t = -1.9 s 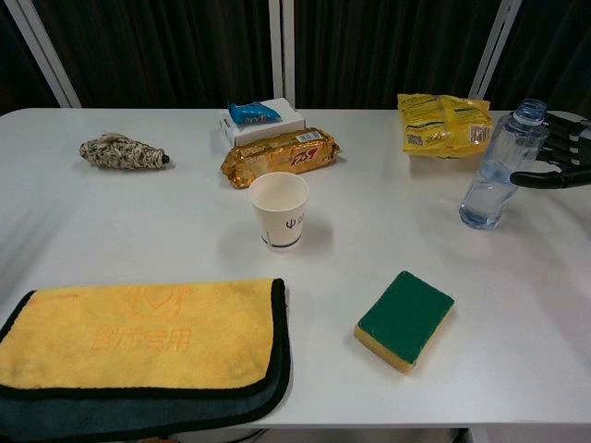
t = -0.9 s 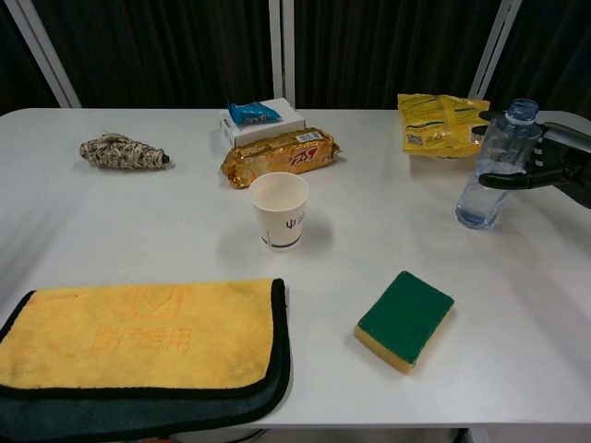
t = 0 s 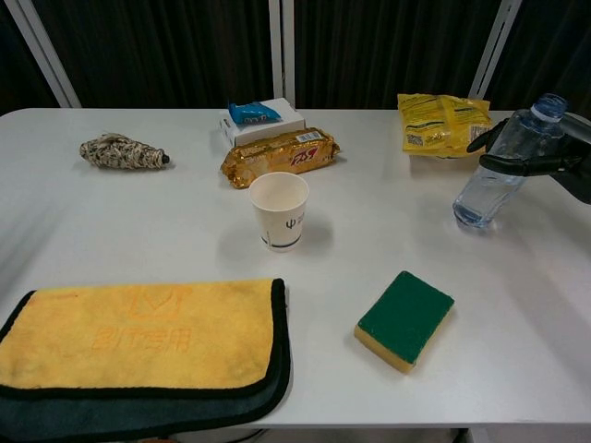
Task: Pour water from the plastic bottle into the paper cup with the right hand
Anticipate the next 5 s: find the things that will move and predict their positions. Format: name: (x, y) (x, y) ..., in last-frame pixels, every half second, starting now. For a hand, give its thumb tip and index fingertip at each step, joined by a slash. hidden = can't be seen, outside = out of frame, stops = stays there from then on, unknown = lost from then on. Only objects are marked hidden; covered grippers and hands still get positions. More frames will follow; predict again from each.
clear plastic water bottle: (508, 162) (521, 142) (518, 128) (458, 129) (387, 130) (354, 147) (343, 148) (342, 144) (339, 139) (327, 141) (327, 141)
right robot hand: (480, 160)/(468, 150) (491, 135)/(490, 130) (486, 121)/(490, 114) (422, 135)/(430, 123) (353, 145)/(359, 124) (325, 169)/(327, 131) (320, 177)/(304, 126) (323, 174)/(300, 124) (324, 168)/(299, 121) (319, 170)/(288, 126) (321, 168)/(286, 126)

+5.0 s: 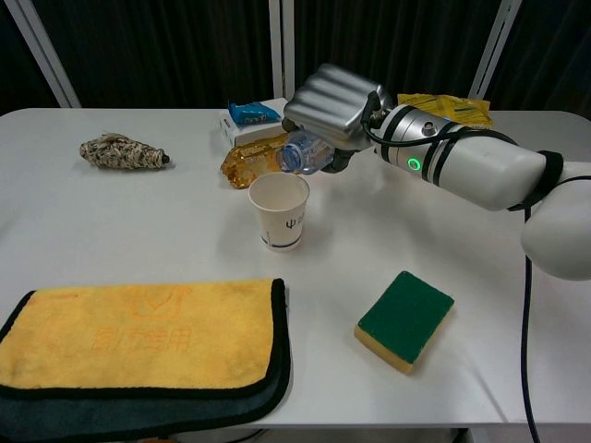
clear plastic water bottle: (327, 141) (328, 138) (328, 136) (330, 135) (331, 136) (331, 132) (331, 119) (399, 113) (466, 143) (481, 169) (483, 179)
right robot hand: (321, 168)/(286, 126) (324, 164)/(288, 124) (326, 161)/(288, 123) (329, 158)/(290, 122) (330, 160)/(292, 123) (326, 158)/(295, 119) (303, 142)/(300, 108) (362, 118)/(373, 99) (431, 144)/(439, 134) (447, 169)/(454, 160) (448, 188)/(447, 159)

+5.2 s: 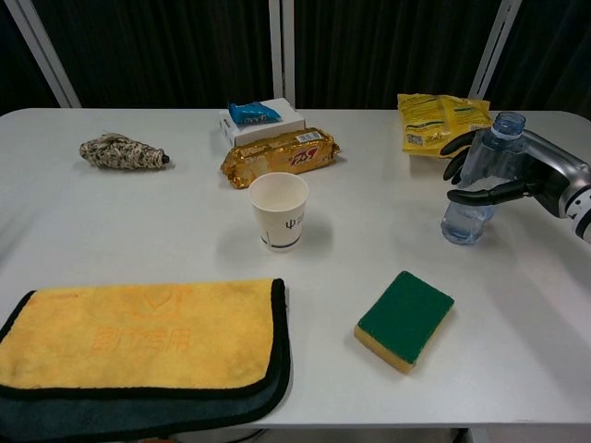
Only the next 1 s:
right robot hand: (448, 195)/(441, 152) (493, 212)/(483, 131) outside

